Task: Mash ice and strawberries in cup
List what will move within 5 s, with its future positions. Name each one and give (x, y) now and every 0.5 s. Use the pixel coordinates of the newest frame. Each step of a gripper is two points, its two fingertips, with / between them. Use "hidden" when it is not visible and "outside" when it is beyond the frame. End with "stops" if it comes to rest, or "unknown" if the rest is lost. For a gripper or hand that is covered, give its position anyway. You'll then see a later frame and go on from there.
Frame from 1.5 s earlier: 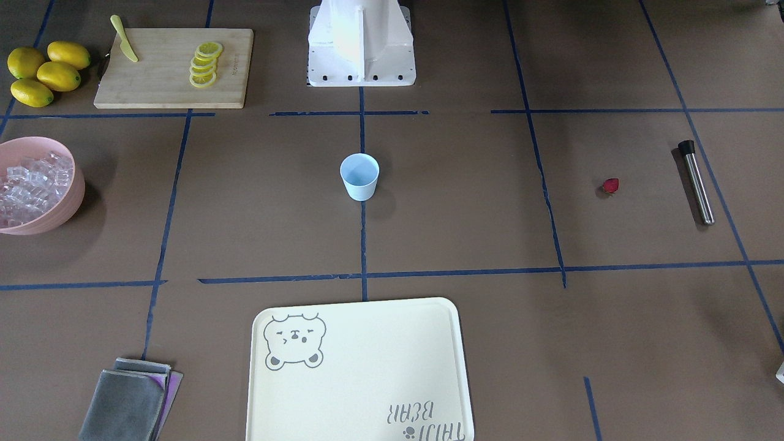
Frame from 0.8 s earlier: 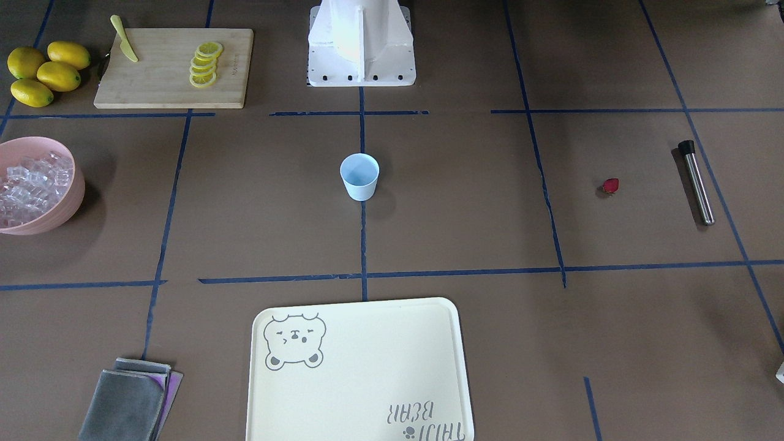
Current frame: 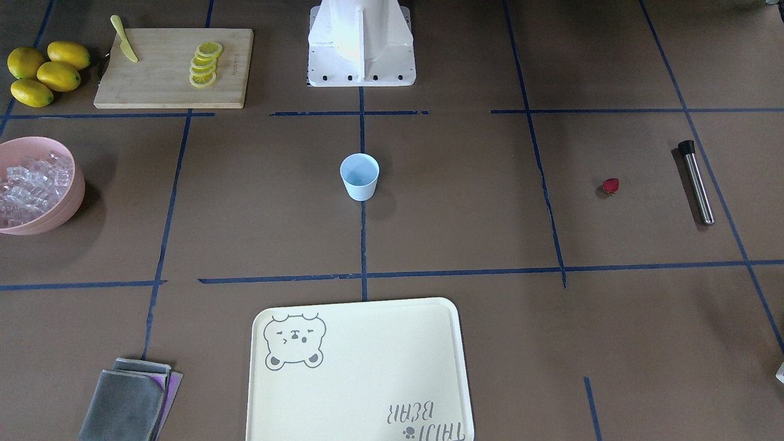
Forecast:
robot's right gripper: outside outside outside outside (14, 160)/outside (27, 161)/outside (32, 166)/outside (30, 167)/(1, 172) (28, 168)/(4, 172) stops

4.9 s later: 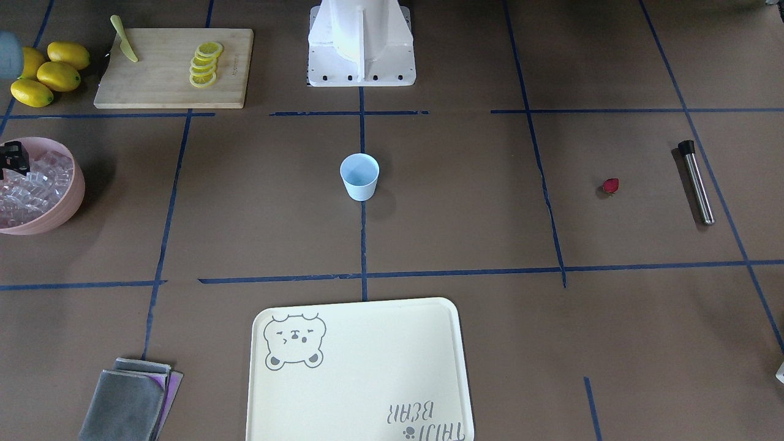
clear ice cube: (4, 181) hidden hidden hidden (113, 202) (207, 186) (279, 174) (329, 164) (358, 159) hidden hidden
robot's right gripper: (30, 173)/(7, 177) (25, 172)/(11, 175) outside outside (93, 199)/(77, 203) (235, 186)/(221, 189) (319, 153)/(305, 154) (360, 154)/(348, 154) (365, 161)/(352, 161) (368, 162)/(355, 163) (372, 162)/(353, 163)

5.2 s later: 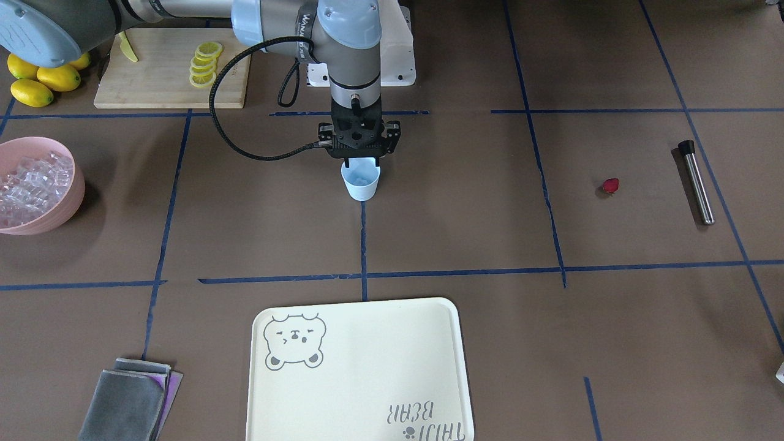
robot's right gripper: (375, 162)/(350, 163) (386, 158)/(342, 160) (366, 155)/(318, 157) (276, 143)/(224, 148) (158, 143)/(103, 148) (64, 155)/(14, 159) (36, 174)/outside (49, 179)/(3, 177) (58, 179)/(16, 177) (56, 183)/(27, 182) (56, 185)/(30, 184)

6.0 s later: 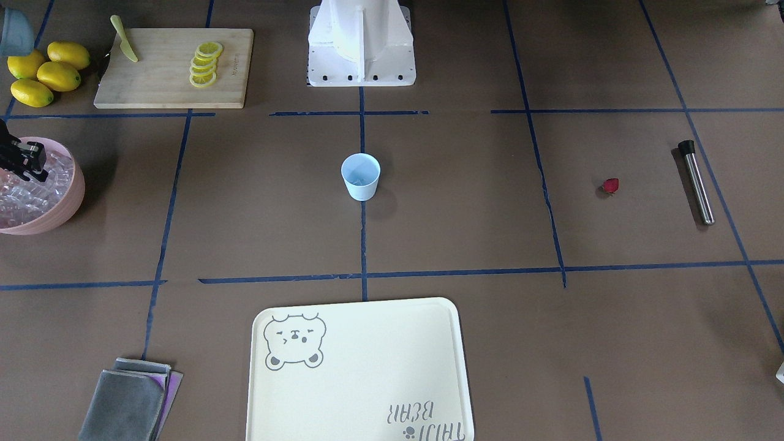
clear ice cube: (33, 178) (75, 167) (117, 156) (218, 156) (327, 160) (347, 165) (364, 170) (363, 175) (362, 179) stops
robot's right gripper: (46, 180)/(34, 179) (44, 148)/(31, 147) (115, 157)/(101, 157) (238, 154)/(224, 155) (336, 160)/(323, 161) (370, 165)/(357, 166) (369, 166)/(358, 166) (374, 164)/(351, 164) (386, 161)/(342, 160) (381, 157)/(335, 158) (288, 144)/(237, 147)

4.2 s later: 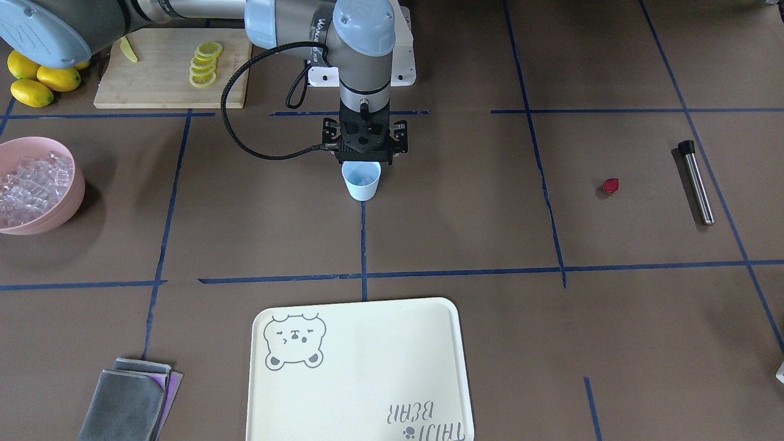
robot's right gripper: (387, 160)/(343, 159) (355, 155)/(307, 156) (243, 138)/(191, 140) (150, 134)/(96, 135) (72, 160)/(20, 159) (37, 182)/outside (29, 195)/outside (32, 200)/outside (38, 200)/outside (38, 200)/(1, 194) (39, 200)/(4, 194)

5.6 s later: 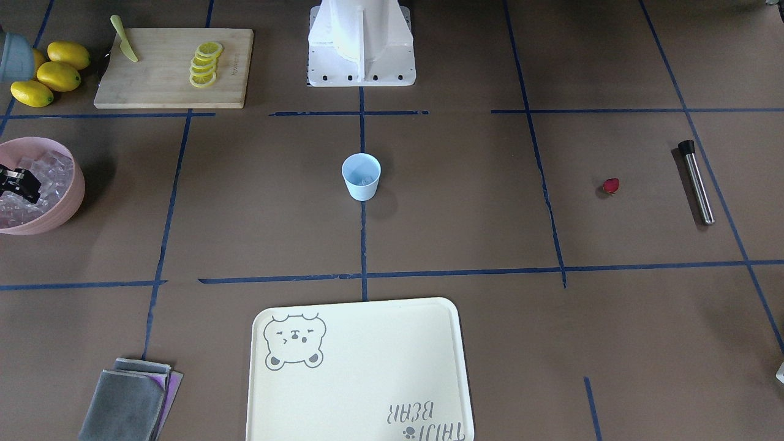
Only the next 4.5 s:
clear ice cube: (18, 198) (18, 198) (28, 186) (59, 175) (166, 171) (248, 167) (321, 164) (335, 166) (348, 168) (361, 169)
robot's right gripper: (38, 200)/(6, 195) (31, 199)/(20, 197) (33, 185)/(21, 184) (65, 179)/(52, 179) (174, 174)/(161, 175) (256, 169)/(244, 169) (332, 166)/(321, 167) (366, 170)/(355, 170) stops

